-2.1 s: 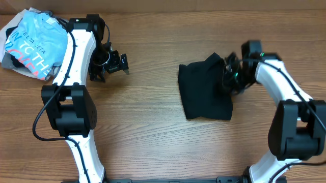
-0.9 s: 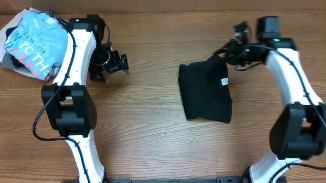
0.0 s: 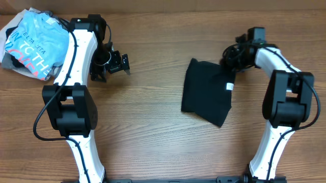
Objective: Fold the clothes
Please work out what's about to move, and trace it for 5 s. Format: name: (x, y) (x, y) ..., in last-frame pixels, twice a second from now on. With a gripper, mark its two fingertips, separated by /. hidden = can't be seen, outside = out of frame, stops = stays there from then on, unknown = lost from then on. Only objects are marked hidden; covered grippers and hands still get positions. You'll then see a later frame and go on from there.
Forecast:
folded black shirt: (208, 90) (210, 89) (210, 89) (212, 91) (211, 90) (201, 83) (137, 55) (93, 44) (71, 33) (56, 32) (38, 33)
robot's left gripper: (107, 82)/(129, 74) (131, 70)/(152, 66) (172, 70)/(191, 69) (187, 78)/(204, 77) (199, 85)/(205, 85) (188, 75)/(189, 75) (122, 50)/(123, 50) (77, 38)/(78, 38) (58, 23)/(59, 22) (36, 30)/(37, 30) (16, 33)/(18, 32)
robot's right gripper: (222, 63)/(222, 63) (248, 36)/(265, 51) (252, 30)/(272, 44) (258, 40)/(282, 52) (259, 41)/(284, 52) (259, 41)/(285, 52) (259, 41)/(285, 52) (260, 41)/(286, 53) (262, 42)/(288, 53) (260, 44)/(287, 55) (254, 55)/(278, 67)

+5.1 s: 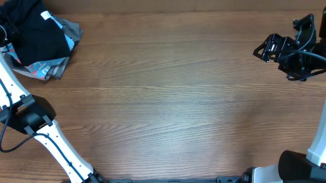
folded black shirt: (35, 34) (37, 40) (36, 39) (36, 39) (35, 39) stops
robot's left gripper: (15, 34)/(17, 32) (7, 55)/(26, 43) outside/(17, 33) (20, 17)/(20, 17) (43, 35)/(44, 35) (18, 14)/(19, 13) (2, 21)/(2, 21) (21, 46)/(24, 43) outside/(9, 5) (12, 38)/(29, 15) (48, 101)/(90, 105)
robot's right gripper: (254, 55)/(278, 67) (251, 55)/(276, 67) (246, 56)/(272, 67) (243, 57)/(269, 67) (243, 57)/(269, 67) (243, 57)/(269, 67) (243, 57)/(269, 67) (243, 57)/(269, 67) (244, 57)/(270, 68) (262, 85)/(295, 90) (255, 137)/(287, 139)

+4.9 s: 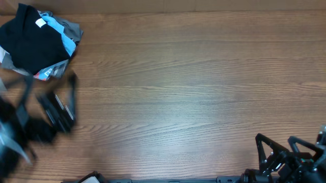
robot's left gripper: (31, 77)/(69, 73) (104, 172)/outside outside (58, 174)/outside stops
robot's right gripper: (257, 136)/(290, 137) (261, 142)/(293, 141) (265, 137)/(297, 135) (271, 128)/(304, 131) (267, 134)/(299, 139) (267, 137)/(299, 144) (250, 96)/(277, 100) (235, 101)/(259, 97) (241, 100)/(264, 102) (243, 101)/(266, 105) (243, 101)/(266, 105)

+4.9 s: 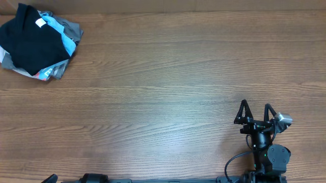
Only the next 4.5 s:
robot's left gripper: (57, 174)/outside (56, 174)/outside (62, 127)/(100, 134) (84, 101)/(115, 106) (86, 102)/(114, 104) (82, 110)/(108, 107) stops

